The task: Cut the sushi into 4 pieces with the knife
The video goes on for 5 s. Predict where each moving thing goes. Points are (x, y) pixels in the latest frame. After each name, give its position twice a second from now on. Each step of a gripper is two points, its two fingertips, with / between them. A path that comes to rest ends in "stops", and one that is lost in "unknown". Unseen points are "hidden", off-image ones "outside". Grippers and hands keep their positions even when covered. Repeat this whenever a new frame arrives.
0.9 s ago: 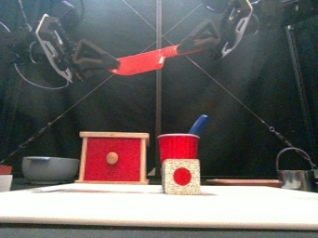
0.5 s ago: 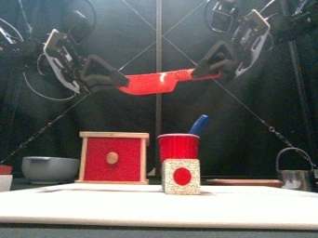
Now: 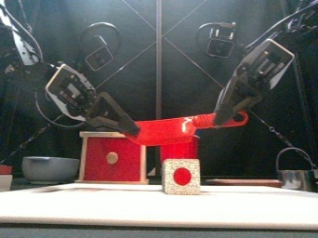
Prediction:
red plastic knife: (177, 128) (182, 140) (186, 152) (187, 156) (187, 146) (188, 136) (186, 143) (187, 147) (191, 169) (193, 173) (184, 159)
left gripper: (139, 132)/(136, 130) (141, 140)/(138, 138) (143, 152)/(140, 149) (143, 157)/(140, 154) (144, 144)/(141, 142) (144, 131)/(141, 130) (141, 145)/(138, 143) (140, 147)/(137, 145) (141, 172)/(138, 169) (142, 176)/(139, 173) (138, 166)/(135, 163)
right gripper: (216, 124)/(214, 121) (221, 141)/(219, 138) (225, 156)/(222, 152) (226, 159)/(223, 155) (226, 151)/(223, 147) (227, 143)/(224, 139) (226, 144)/(223, 140) (227, 151)/(224, 147) (234, 175)/(230, 171) (235, 179)/(231, 175) (223, 160)/(220, 156)

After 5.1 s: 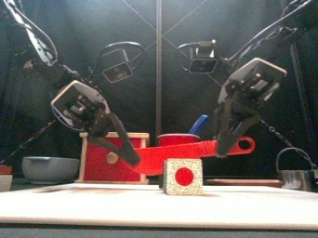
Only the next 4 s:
red plastic knife: (182, 156) (183, 139) (183, 138) (185, 141) (188, 139) (192, 151) (192, 170) (197, 174) (198, 174)
toy sushi roll: (182, 176) (182, 176) (183, 177) (185, 177) (188, 177) (192, 177) (195, 178) stops
left gripper: (138, 163)/(135, 161) (136, 143)/(133, 142) (134, 142)/(131, 140) (134, 144)/(131, 142) (136, 141)/(134, 139) (139, 157)/(137, 155) (140, 179)/(137, 176) stops
right gripper: (221, 156)/(218, 152) (224, 141)/(221, 137) (228, 140)/(224, 136) (231, 145)/(227, 141) (236, 144)/(231, 140) (241, 153)/(237, 149) (243, 172)/(238, 168) (249, 182)/(244, 177) (252, 182)/(246, 178)

